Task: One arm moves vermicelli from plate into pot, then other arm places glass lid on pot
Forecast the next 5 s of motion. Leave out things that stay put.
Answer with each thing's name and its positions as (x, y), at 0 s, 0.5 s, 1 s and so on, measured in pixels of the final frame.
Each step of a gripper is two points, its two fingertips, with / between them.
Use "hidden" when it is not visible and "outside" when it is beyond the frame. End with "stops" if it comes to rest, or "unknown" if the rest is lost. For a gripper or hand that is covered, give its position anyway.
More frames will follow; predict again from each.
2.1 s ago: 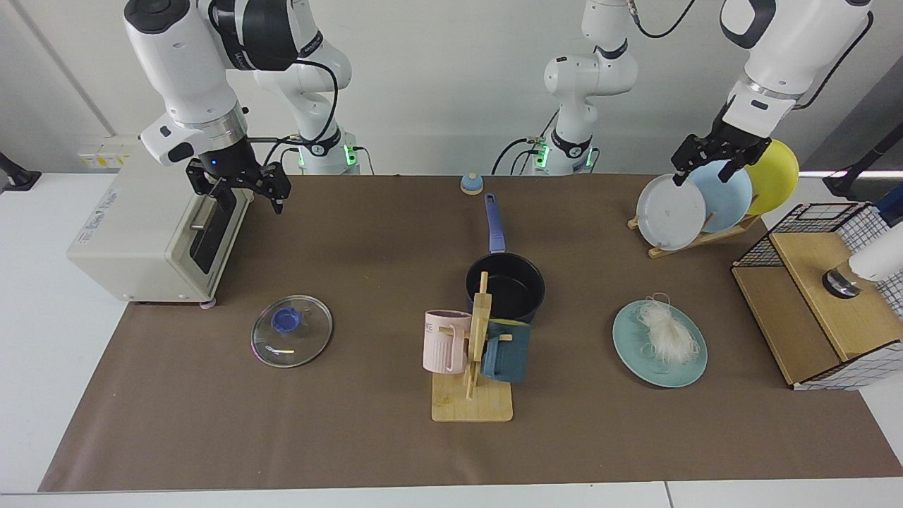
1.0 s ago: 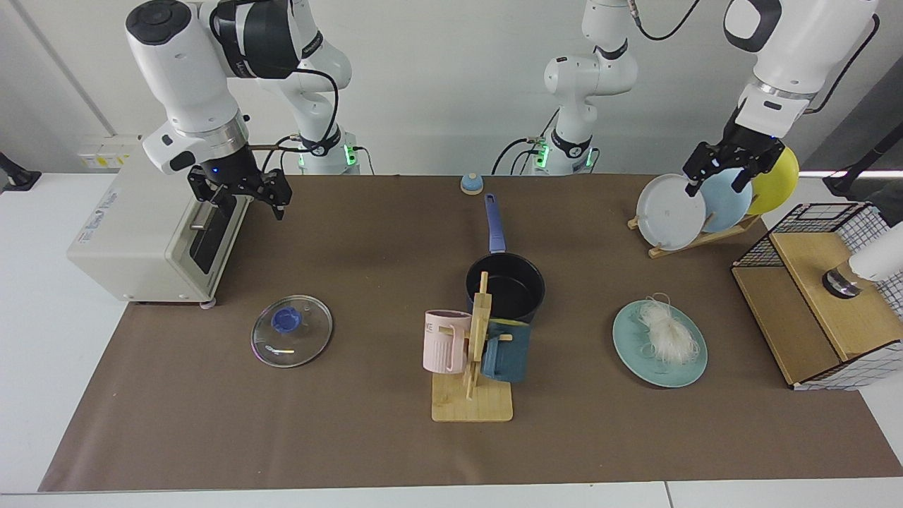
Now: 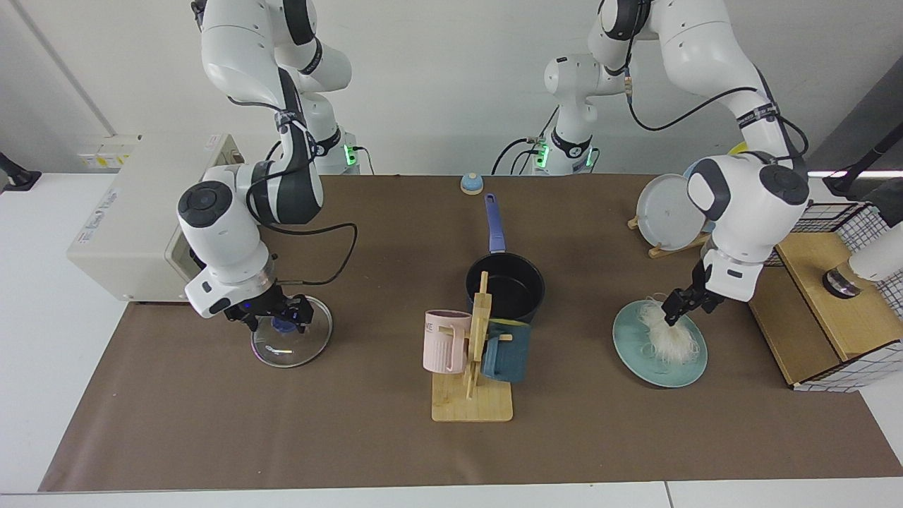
white vermicelli bundle: (667, 333) (669, 336) (670, 337) (668, 331) (613, 292) (540, 260) (512, 282) (506, 296) stops
glass lid with blue knob: (292, 330) (292, 330) (292, 330) (292, 330) (291, 331) (288, 329) (275, 273) (268, 218) (300, 208) (413, 220) (480, 259)
robot's left gripper: (669, 323)/(703, 311) (653, 341)/(687, 330) (648, 348)/(677, 339) (657, 339)/(672, 334) (640, 284)/(655, 281) (528, 258)/(544, 256) (501, 279)/(515, 277) (496, 294)/(509, 292) (505, 294)/(537, 286) (588, 255)/(628, 246) (665, 219)/(707, 213)
robot's right gripper: (259, 328)/(302, 330) (269, 327)/(310, 329) (270, 325)/(310, 327) (271, 321)/(310, 324) (277, 326)/(304, 328) (272, 325)/(301, 326) (258, 263)/(289, 264) (246, 207)/(279, 208) (276, 200)/(309, 199) (398, 202)/(431, 203) (476, 250)/(506, 251)

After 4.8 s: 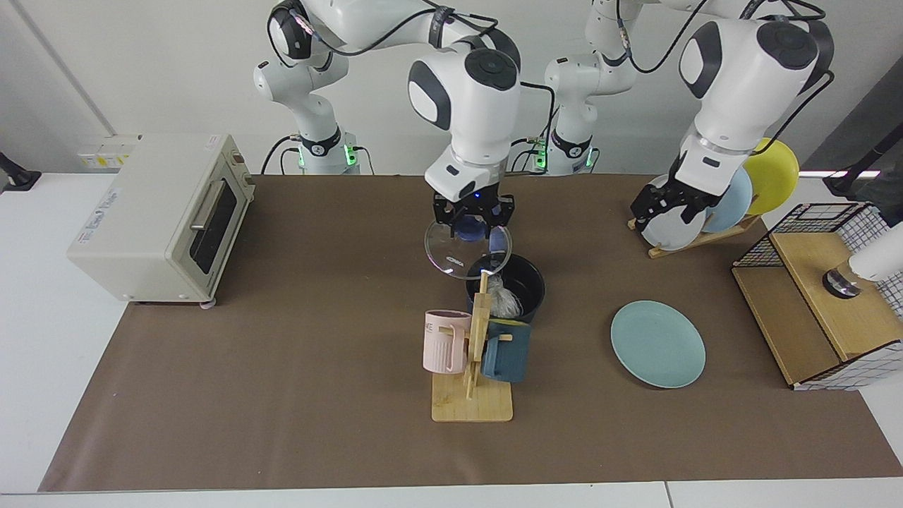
glass lid with blue knob: (468, 247) (495, 274) (503, 289) stops
robot's left gripper: (638, 230)/(680, 222) (681, 215)/(724, 212) stops
robot's right gripper: (453, 234)/(484, 236) (486, 266)/(514, 266) (491, 284)/(519, 284) (498, 279)/(526, 278) (498, 278)/(526, 278) (491, 273)/(532, 273) (458, 225)/(507, 226) (313, 184)/(367, 188) (233, 190)/(283, 195) (234, 212)/(278, 217) (225, 222)/(269, 226)

